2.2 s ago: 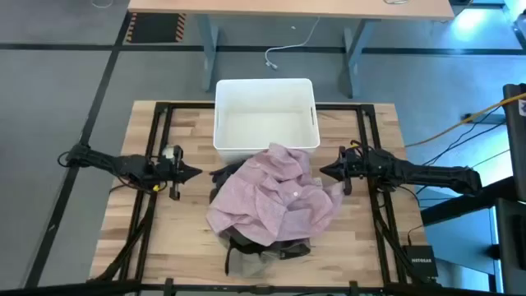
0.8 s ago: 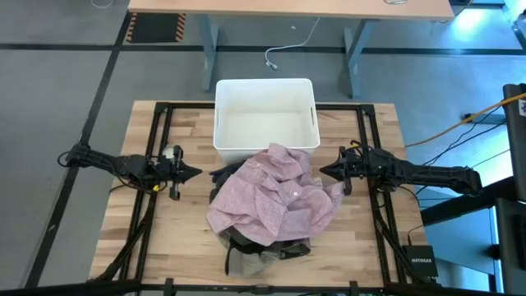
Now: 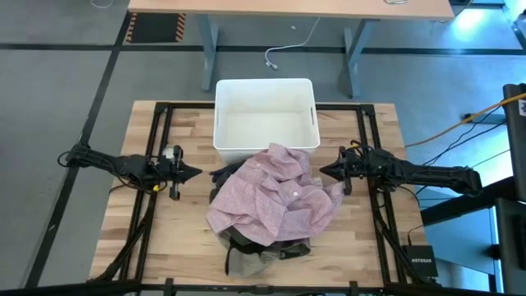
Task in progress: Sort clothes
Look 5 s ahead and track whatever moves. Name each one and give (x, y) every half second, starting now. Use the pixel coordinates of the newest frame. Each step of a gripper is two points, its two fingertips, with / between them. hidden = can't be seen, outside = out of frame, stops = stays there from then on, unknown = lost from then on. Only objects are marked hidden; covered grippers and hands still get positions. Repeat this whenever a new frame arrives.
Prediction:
pink shirt: (274, 197) (274, 197) (274, 197) (274, 197) (274, 197) (274, 197) (277, 193) (280, 188) (284, 183) (279, 146) (273, 114)
robot's left gripper: (202, 173)/(202, 173) (202, 173)/(202, 173) (201, 171)/(201, 171) (173, 149)/(173, 149) (245, 175)/(245, 175) (266, 183)/(265, 193) (261, 207)/(261, 224) (270, 181)/(271, 193) (269, 180)/(270, 181) (280, 151)/(281, 152) (252, 74)/(253, 75)
robot's right gripper: (320, 171)/(319, 170) (320, 171)/(319, 170) (320, 171)/(319, 170) (321, 162)/(321, 161) (332, 156)/(331, 155) (330, 160)/(330, 159) (327, 169)/(327, 168) (325, 170)/(324, 169) stops

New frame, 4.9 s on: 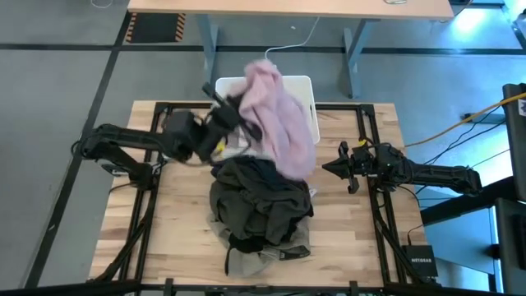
pink shirt: (276, 118) (259, 99) (259, 121) (261, 125) stops
dark olive sweater: (259, 203) (259, 203) (259, 203) (259, 203) (259, 203) (260, 203) (263, 205) (268, 208) (275, 199) (274, 161) (248, 109)
khaki boxer shorts: (258, 238) (258, 238) (258, 238) (258, 238) (258, 238) (258, 238) (260, 239) (263, 243) stops
robot's left gripper: (256, 85)/(257, 86) (252, 75)/(253, 77) (252, 94)/(259, 101) (267, 129)/(271, 142) (260, 183)/(260, 197) (253, 195)/(252, 207) (251, 200)/(251, 211) (256, 210)/(256, 212) (270, 193)/(269, 195) (253, 113)/(254, 115) (215, 27)/(216, 29)
robot's right gripper: (322, 167)/(322, 166) (322, 166)/(322, 165) (322, 165)/(322, 164) (321, 167)/(321, 166) (322, 168)/(321, 167) (321, 167)/(321, 167) (321, 168)/(321, 167) (321, 168)/(321, 167) (321, 167)/(321, 166) (321, 166)/(321, 165) (323, 156)/(323, 155)

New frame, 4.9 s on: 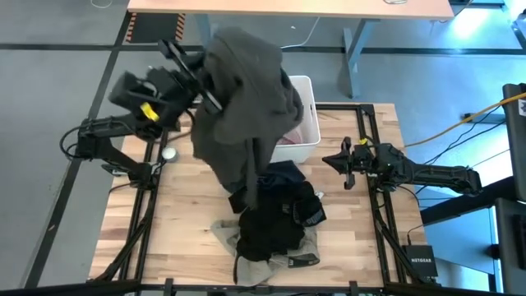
white plastic bin: (267, 120) (267, 120) (267, 120) (267, 120) (267, 120) (264, 120) (250, 118) stops
dark olive sweater: (245, 109) (259, 109) (274, 109) (271, 115) (270, 120) (267, 120) (258, 118) stops
robot's left gripper: (219, 40)/(220, 42) (259, 7)/(261, 9) (274, 67)/(275, 71) (261, 83)/(264, 92) (260, 104)/(262, 118) (250, 121)/(253, 132) (246, 127)/(250, 137) (244, 129)/(248, 139) (245, 130)/(249, 139) (230, 124)/(234, 134) (232, 128)/(236, 138)
robot's right gripper: (322, 159)/(322, 158) (323, 155)/(323, 154) (322, 155)/(322, 154) (321, 161)/(321, 160) (317, 169)/(317, 160) (299, 167)/(300, 156) (282, 168)/(284, 157) (273, 171)/(276, 160) (257, 162)/(257, 160) (260, 124)/(261, 123) (282, 110)/(284, 104)

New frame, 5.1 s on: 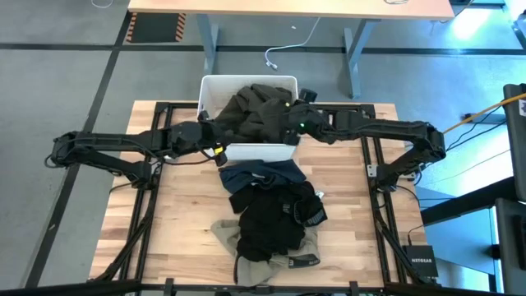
navy blue underwear: (261, 175) (261, 175) (259, 175) (258, 175) (257, 175) (263, 163) (260, 123) (256, 103) (259, 110) stops
robot's left gripper: (232, 128)/(237, 138) (232, 128)/(237, 138) (233, 128)/(237, 138) (233, 128)/(237, 138) (233, 128)/(237, 138) (233, 128)/(237, 138) (233, 128)/(237, 138) (233, 128)/(237, 138) (234, 133)/(238, 142) (234, 144)/(239, 154) (234, 144)/(239, 154)
robot's right gripper: (285, 114)/(288, 104) (286, 164)/(286, 148) (270, 186)/(271, 173) (274, 184)/(274, 173) (277, 179)/(277, 178) (277, 152)/(277, 151) (277, 87)/(278, 85) (265, 98)/(269, 90) (287, 127)/(290, 112) (296, 213)/(292, 198) (283, 246)/(276, 227)

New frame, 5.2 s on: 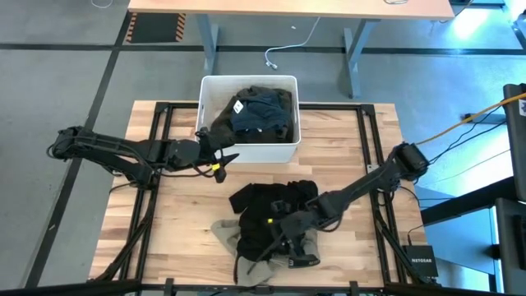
black shirt: (268, 219) (268, 219) (270, 206) (280, 136) (277, 94) (255, 109) (257, 120) (255, 117) (254, 115) (251, 114) (249, 113)
robot's left gripper: (234, 144)/(239, 154) (234, 145)/(239, 154) (234, 145)/(239, 154) (234, 145)/(239, 154) (234, 144)/(238, 154) (223, 139)/(228, 148) stops
robot's right gripper: (273, 247)/(266, 228) (270, 225)/(269, 222) (278, 185)/(278, 183) (287, 102)/(288, 100) (292, 24)/(294, 22) (246, 63)/(247, 61) (254, 91)/(258, 83) (289, 108)/(296, 91) (315, 142)/(319, 128) (275, 122)/(280, 108) (263, 130)/(268, 118)

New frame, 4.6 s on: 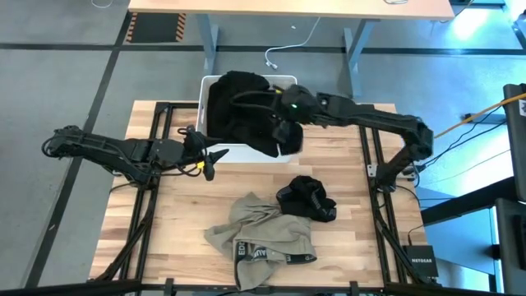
black underwear: (307, 199) (307, 199) (307, 199) (306, 199) (305, 198) (300, 195) (298, 191) (284, 172) (268, 150) (257, 115) (256, 109)
robot's right gripper: (269, 119)/(275, 105) (264, 132)/(269, 121) (272, 119)/(277, 104) (303, 175)/(304, 158) (318, 214)/(315, 200) (308, 207)/(308, 193) (308, 196)/(308, 194) (306, 190)/(306, 189) (286, 144)/(286, 142) (271, 96)/(274, 92) (279, 110)/(285, 94)

